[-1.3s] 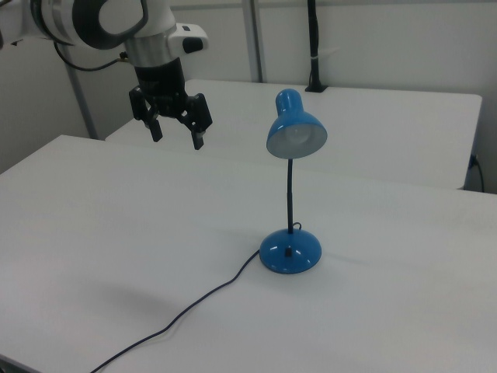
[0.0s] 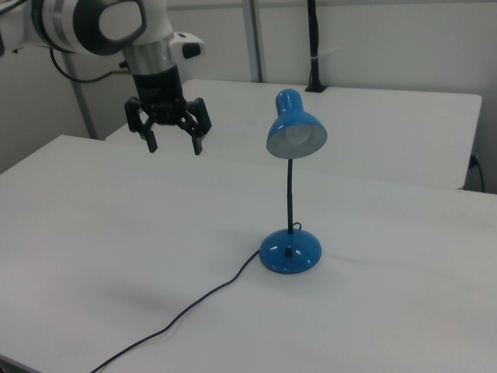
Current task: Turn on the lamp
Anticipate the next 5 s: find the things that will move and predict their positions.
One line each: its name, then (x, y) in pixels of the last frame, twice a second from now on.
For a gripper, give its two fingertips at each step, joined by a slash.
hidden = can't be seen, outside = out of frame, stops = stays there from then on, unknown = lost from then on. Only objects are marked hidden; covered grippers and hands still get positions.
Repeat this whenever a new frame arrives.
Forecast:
gripper: (198, 152)/(157, 150) (215, 195)/(174, 196) (232, 230)/(231, 230) (268, 244)/(268, 244) (290, 255)/(290, 255) (295, 250)/(295, 250) (294, 250)/(293, 250) (295, 249)/(295, 249) (292, 247)/(292, 247) (265, 249)/(264, 249) (227, 245)/(224, 244)

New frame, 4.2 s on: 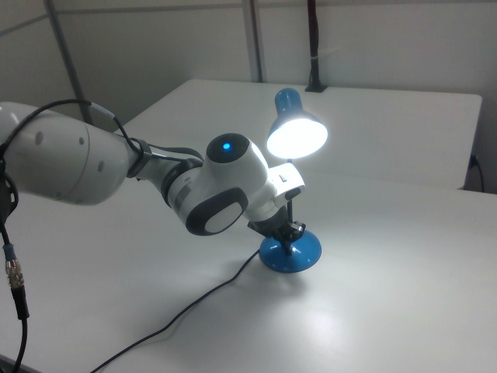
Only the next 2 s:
gripper: (289, 245)/(289, 245) (247, 249)/(246, 249) (209, 229)/(195, 226) (194, 178)/(155, 167) (199, 151)/(164, 140)

